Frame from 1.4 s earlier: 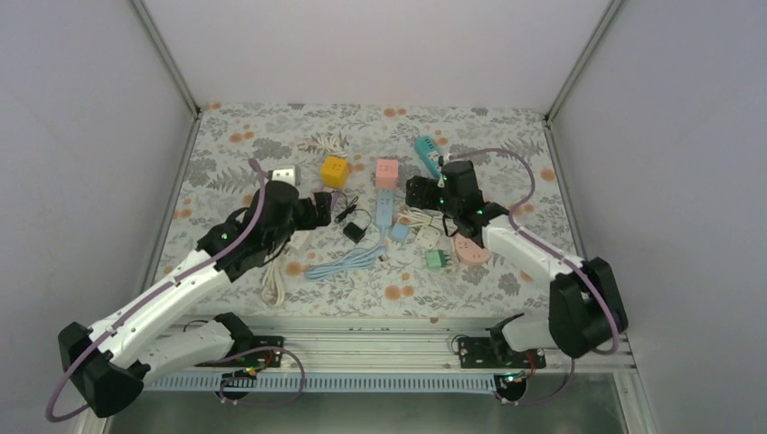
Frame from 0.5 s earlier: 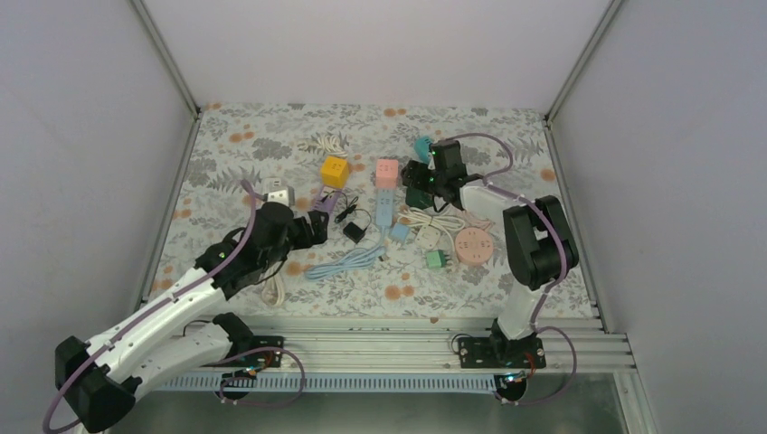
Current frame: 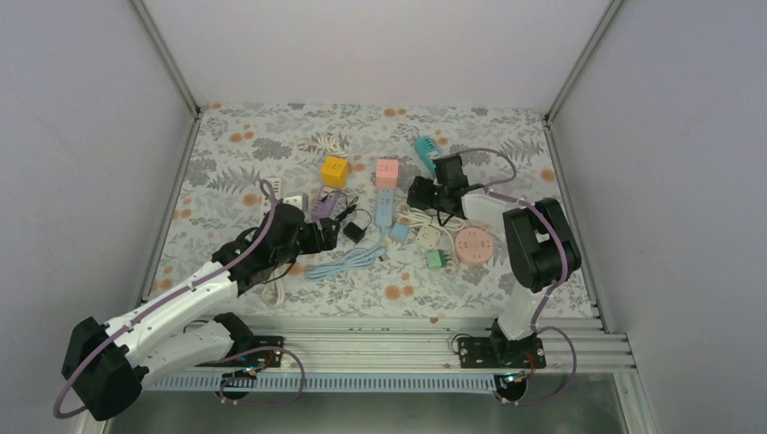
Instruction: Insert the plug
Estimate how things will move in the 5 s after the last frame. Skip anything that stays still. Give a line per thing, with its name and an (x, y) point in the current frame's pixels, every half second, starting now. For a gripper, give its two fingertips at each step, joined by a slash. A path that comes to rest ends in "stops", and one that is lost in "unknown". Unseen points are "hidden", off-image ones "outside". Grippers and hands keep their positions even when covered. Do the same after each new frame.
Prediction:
dark green cube adapter: (419, 195) (400, 186) (380, 177) (344, 171) (335, 185) (336, 188) (336, 186) (339, 185) (344, 185) (342, 184) (345, 191)
robot's left gripper: (304, 229)/(338, 224) (307, 228)/(341, 224) (301, 209)/(335, 204) (307, 156)/(339, 153) (314, 185)/(341, 182) (320, 184)/(339, 179) (323, 185)/(338, 179) (333, 180)/(342, 172) (340, 183)/(343, 173) (338, 185)/(343, 170) (312, 182)/(336, 180)
robot's right gripper: (411, 189)/(437, 199) (413, 187)/(431, 194) (384, 187)/(400, 180) (342, 183)/(354, 158) (333, 198)/(341, 169) (328, 203)/(335, 173) (334, 205)/(351, 163) (350, 201)/(371, 163) (339, 208)/(353, 171) (337, 200)/(346, 175) (342, 209)/(353, 186)

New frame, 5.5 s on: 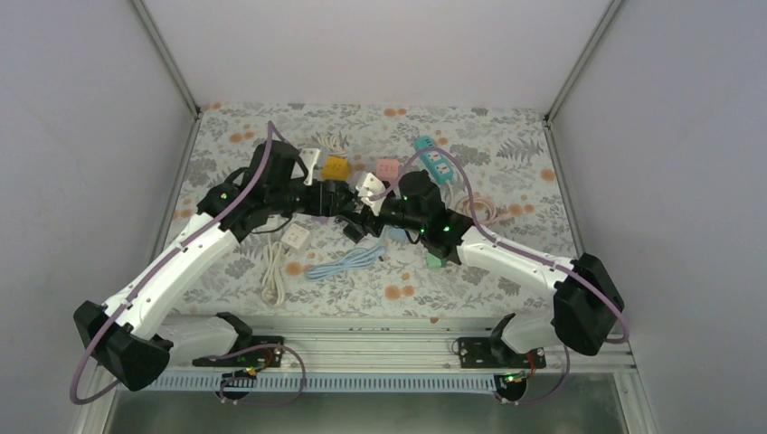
dark green cube adapter: (344, 199) (339, 192) (337, 187) hidden (385, 193) stops
robot's left gripper: (328, 193)/(351, 196) (323, 190)/(346, 192) (335, 186)/(359, 188) (371, 179)/(394, 181) (375, 187)/(398, 188) stops
robot's right gripper: (335, 213)/(345, 190) (335, 214)/(357, 178) (404, 188)/(439, 182) (437, 198)/(471, 204) (441, 199)/(475, 207) stops

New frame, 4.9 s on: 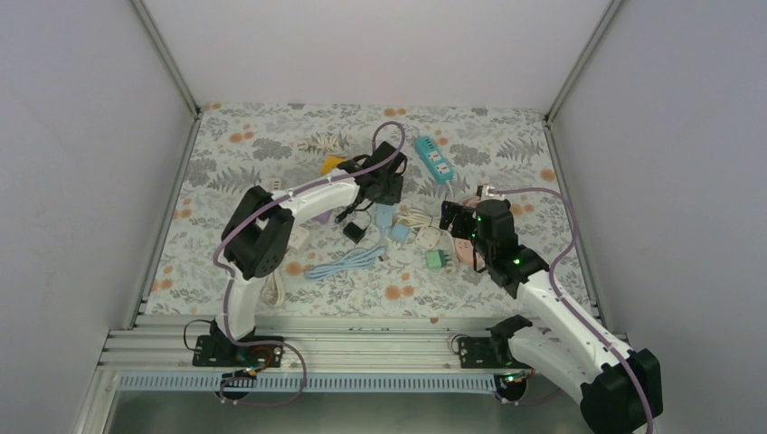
robot's left gripper: (378, 187)/(399, 191) (382, 187)/(403, 193) (382, 188)/(403, 192) (380, 190)/(402, 192) (380, 190)/(402, 192) (379, 192)/(401, 194) (380, 195)/(402, 198) (378, 197)/(399, 199) (369, 197)/(403, 202) (348, 170)/(388, 172) (297, 164)/(339, 163)
robot's right gripper: (444, 203)/(479, 211) (444, 203)/(479, 211) (444, 203)/(479, 211) (442, 206)/(477, 214) (440, 206)/(474, 214) (440, 204)/(475, 213) (440, 205)/(474, 214) (440, 204)/(474, 214) (438, 205)/(472, 214) (436, 203)/(469, 210) (428, 217)/(458, 223)

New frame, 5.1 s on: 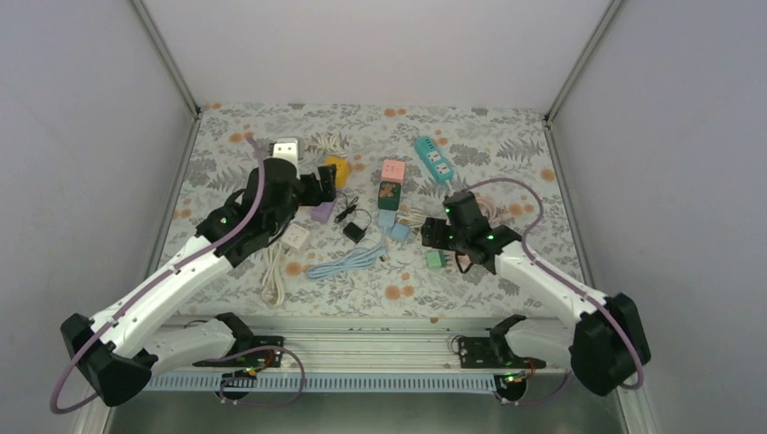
light green plug: (436, 258) (436, 258) hidden hidden hidden (399, 198) (394, 195) (392, 195) (392, 192) (375, 175) (388, 183)
robot's left gripper: (293, 167)/(334, 167) (302, 179)/(340, 181) (313, 181)/(349, 184) (314, 183)/(350, 185) (319, 197)/(352, 203) (354, 191)/(379, 204) (380, 199)/(399, 210) (387, 198)/(400, 203) (389, 196)/(400, 199) (367, 176)/(376, 176) (380, 188)/(387, 187)
robot's right gripper: (423, 229)/(449, 234) (426, 246)/(448, 250) (418, 260)/(438, 262) (422, 256)/(439, 257) (414, 222)/(429, 225) (397, 194)/(404, 203) (389, 195)/(396, 206) (388, 194)/(394, 205) (390, 190)/(404, 211) (393, 206)/(418, 198) (378, 198)/(404, 183)

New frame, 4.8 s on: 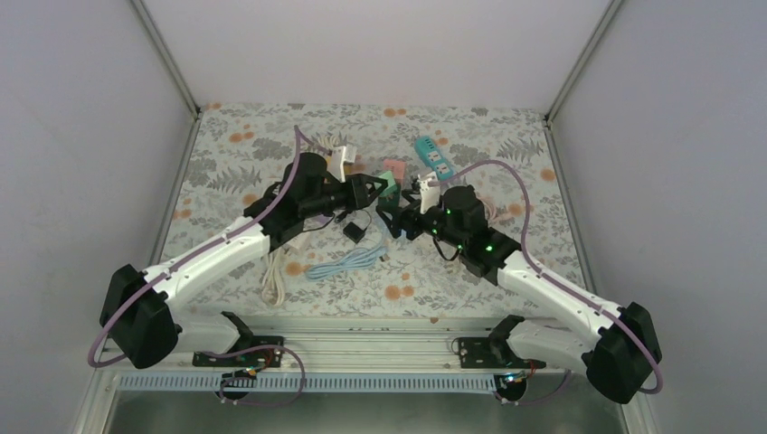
robot's left gripper: (379, 184)/(386, 183) (381, 187)/(387, 186) (378, 186)/(385, 185) (374, 187)/(385, 186) (378, 196)/(384, 196) (370, 169)/(379, 170) (386, 155)/(396, 156) (388, 161)/(397, 163) stops
robot's right gripper: (377, 208)/(402, 193) (378, 195)/(401, 180) (377, 192)/(391, 181) (377, 204)/(389, 189) (371, 211)/(387, 190) (405, 193)/(441, 184) (451, 192)/(488, 204) (459, 195)/(495, 211) (463, 196)/(498, 213) stops

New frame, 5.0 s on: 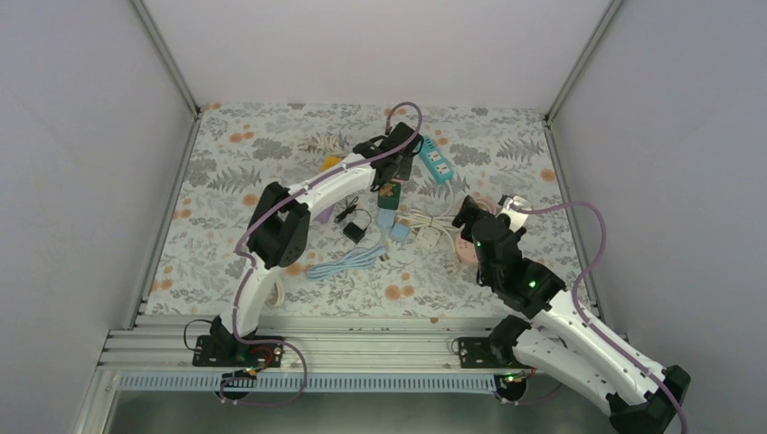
white plug adapter: (428, 237) (428, 237) (428, 237) (428, 237) hidden hidden hidden hidden hidden hidden (385, 215)
robot's left gripper: (390, 164)/(399, 166) (388, 163)/(406, 168) (362, 129)/(399, 137) (303, 164)/(345, 169) (313, 191)/(348, 197) (316, 193)/(350, 199) (318, 195)/(351, 201) (319, 196)/(353, 201) (319, 195)/(352, 200) (338, 194)/(367, 197) (370, 204)/(383, 205)
robot's right gripper: (468, 197)/(503, 215) (467, 197)/(503, 215) (453, 194)/(489, 208) (449, 208)/(482, 220) (439, 237)/(461, 245) (418, 230)/(443, 238) (414, 228)/(440, 235) (412, 235)/(442, 240) (416, 235)/(439, 238) (404, 227)/(428, 226) (374, 226)/(396, 215)

